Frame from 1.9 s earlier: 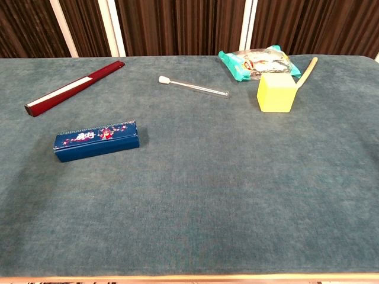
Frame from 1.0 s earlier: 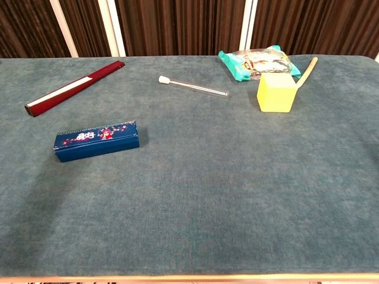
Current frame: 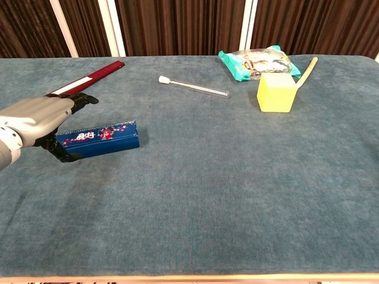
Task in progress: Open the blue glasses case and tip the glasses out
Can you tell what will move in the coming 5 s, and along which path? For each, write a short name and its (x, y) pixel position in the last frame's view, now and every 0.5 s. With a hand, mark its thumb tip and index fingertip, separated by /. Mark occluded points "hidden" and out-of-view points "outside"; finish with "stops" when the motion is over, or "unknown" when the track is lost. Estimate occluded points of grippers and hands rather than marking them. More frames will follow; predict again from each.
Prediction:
blue glasses case: (97, 141) (97, 140) (98, 140) (98, 140) (98, 140) (98, 139) (99, 139) (100, 138) (101, 136) stops
left robot hand: (81, 156)/(98, 102) (74, 149)/(90, 99) (73, 142)/(91, 97) (72, 139)/(94, 99) (71, 140)/(94, 102) (71, 139)/(94, 103) (73, 138)/(95, 105) (74, 131)/(97, 108) (64, 117)/(85, 99) (56, 113)/(75, 86) (53, 134)/(78, 103)

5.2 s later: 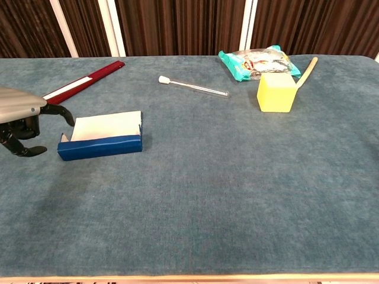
blue glasses case: (102, 136) (102, 138) (100, 148) (101, 167) (101, 167) (101, 169) (97, 175) (89, 181) stops
wire-framed glasses: hidden hidden hidden (123, 159) (123, 159) (122, 158) (114, 159) (101, 162) stops
left robot hand: (46, 149)/(73, 125) (44, 164)/(69, 143) (57, 182)/(84, 158) (100, 183)/(131, 151) (111, 153)/(141, 120) (104, 153)/(131, 126) (83, 153)/(106, 131) (59, 153)/(79, 138) (74, 151)/(88, 137) (99, 150)/(106, 141) (101, 149)/(108, 142)

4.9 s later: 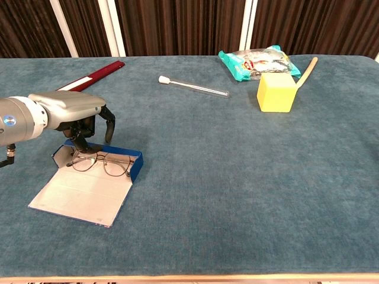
blue glasses case: (88, 182) (88, 182) (88, 182) (87, 183) (82, 179) (52, 163) (33, 154) (27, 147) (27, 142) stops
wire-framed glasses: (101, 163) (101, 163) (101, 163) (99, 164) (93, 161) (59, 146) (40, 137) (33, 130) (32, 125) (34, 125) (21, 162)
left robot hand: (101, 149)/(108, 142) (101, 151)/(109, 141) (100, 153)/(108, 144) (101, 156)/(106, 147) (94, 152)/(99, 143) (60, 137)/(64, 127) (40, 128)/(44, 119) (33, 121)/(37, 112) (33, 116)/(36, 106) stops

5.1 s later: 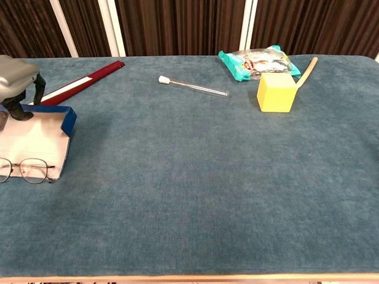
blue glasses case: (27, 141) (43, 143) (46, 143) stops
wire-framed glasses: (17, 170) (20, 169) (20, 169) (20, 169) (20, 169) (20, 169) (21, 169) (27, 167) (58, 160) (116, 152) (134, 161)
left robot hand: (33, 115)/(36, 105) (48, 120)/(61, 86) (34, 130)/(44, 106) (16, 150)/(21, 142) (9, 160)/(12, 154) (17, 164)/(19, 160) (22, 165)/(24, 163) (29, 164)/(30, 162) (58, 157)/(59, 155) (115, 149)/(117, 146) (118, 150)/(125, 130)

